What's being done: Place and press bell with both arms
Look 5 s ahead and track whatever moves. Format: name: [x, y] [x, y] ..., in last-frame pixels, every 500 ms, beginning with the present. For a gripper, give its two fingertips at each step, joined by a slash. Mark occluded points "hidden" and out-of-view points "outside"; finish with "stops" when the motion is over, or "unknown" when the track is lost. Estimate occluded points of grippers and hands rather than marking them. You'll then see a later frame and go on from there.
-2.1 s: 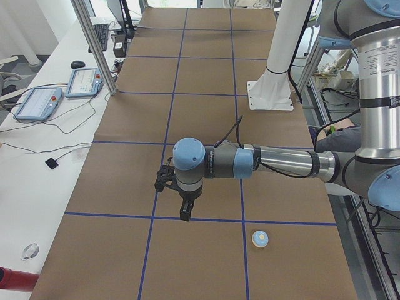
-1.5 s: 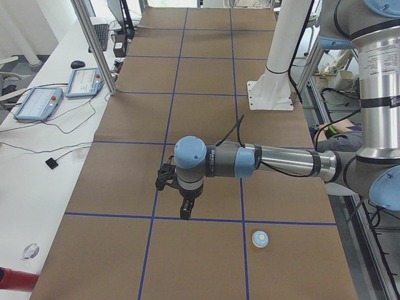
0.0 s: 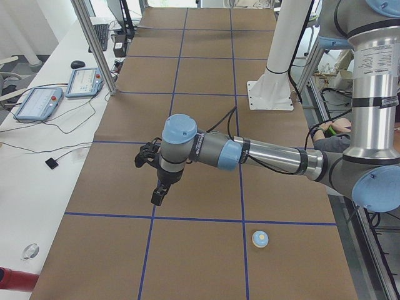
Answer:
robot's left gripper: [158, 204]/[171, 184] [154, 198]/[166, 179] [168, 204]/[179, 186] [196, 227]/[204, 207] [224, 241]/[229, 219] [234, 244]/[238, 223] [241, 239]/[244, 219] [247, 243]/[251, 223] [253, 249]/[256, 229] [258, 252]/[261, 232] [258, 249]/[262, 229]
robot's right gripper: [196, 2]/outside [196, 4]/outside [197, 4]/[194, 1] [198, 7]/[195, 2] [200, 9]/[197, 3] stops

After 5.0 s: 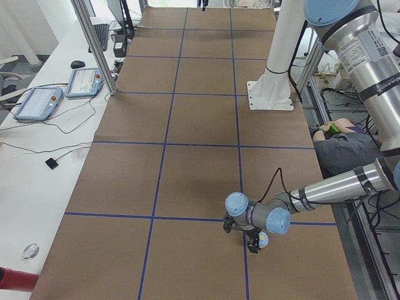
small blue bell: [260, 239] [260, 239] [260, 239] [260, 239] [260, 239] [260, 239] [260, 239] [260, 239] [260, 238] [259, 238] [252, 225]
robot's left gripper: [258, 249]/[262, 229] [259, 248]/[262, 228] [260, 248]/[263, 228] [260, 249]/[263, 229] [261, 250]/[264, 230] [261, 250]/[264, 230] [261, 250]/[264, 231] [261, 249]/[264, 231] [261, 248]/[264, 232] [260, 246]/[263, 232] [258, 240]/[261, 226]

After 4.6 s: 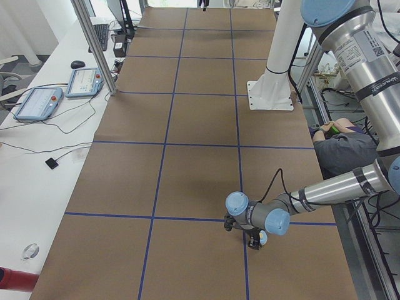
small blue bell: [259, 238] [250, 223] [241, 208] [226, 187] [204, 160] [192, 127] [191, 106] [195, 93] [197, 92] stops
robot's left gripper: [260, 246]/[263, 231] [257, 236]/[260, 222] [247, 218]/[250, 204] [225, 195]/[229, 183] [203, 167]/[207, 156] [191, 132]/[194, 123] [189, 106]/[190, 99] [197, 98]/[198, 91] [200, 96]/[201, 89] [200, 96]/[201, 88] [196, 92]/[197, 83]

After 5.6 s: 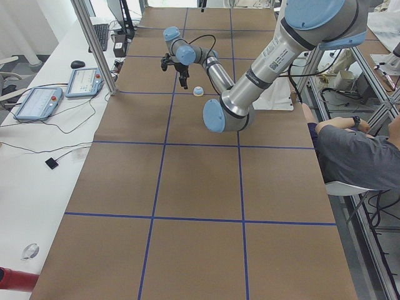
robot's left gripper: [187, 89]/[189, 79] [178, 116]/[184, 104] [168, 160]/[180, 147] [176, 207]/[185, 188] [194, 229]/[201, 205] [208, 230]/[213, 206] stops
robot's right gripper: [201, 11]/[199, 6] [198, 10]/[197, 6] [192, 9]/[191, 4] [186, 19]/[187, 15] [186, 35]/[188, 30] [191, 53]/[193, 46] [192, 75]/[194, 67] [193, 83]/[194, 79] [194, 84]/[194, 84] [194, 87]/[194, 87] [195, 88]/[195, 88]

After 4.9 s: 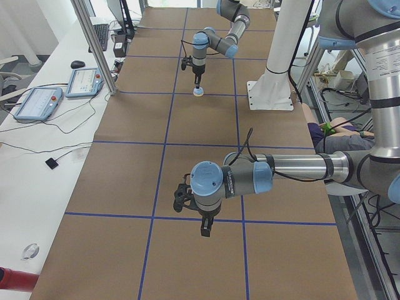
robot's left gripper: [208, 230]/[212, 206] [208, 230]/[212, 206] [207, 230]/[212, 206] [208, 230]/[212, 206] [208, 230]/[212, 206] [204, 228]/[209, 204] [197, 225]/[203, 201] [193, 220]/[198, 197] stops
robot's right gripper: [195, 88]/[195, 88] [195, 87]/[195, 87] [196, 87]/[196, 87] [197, 82]/[197, 82] [186, 70]/[187, 64] [177, 44]/[176, 37] [181, 20]/[179, 13] [195, 3]/outside outside stops

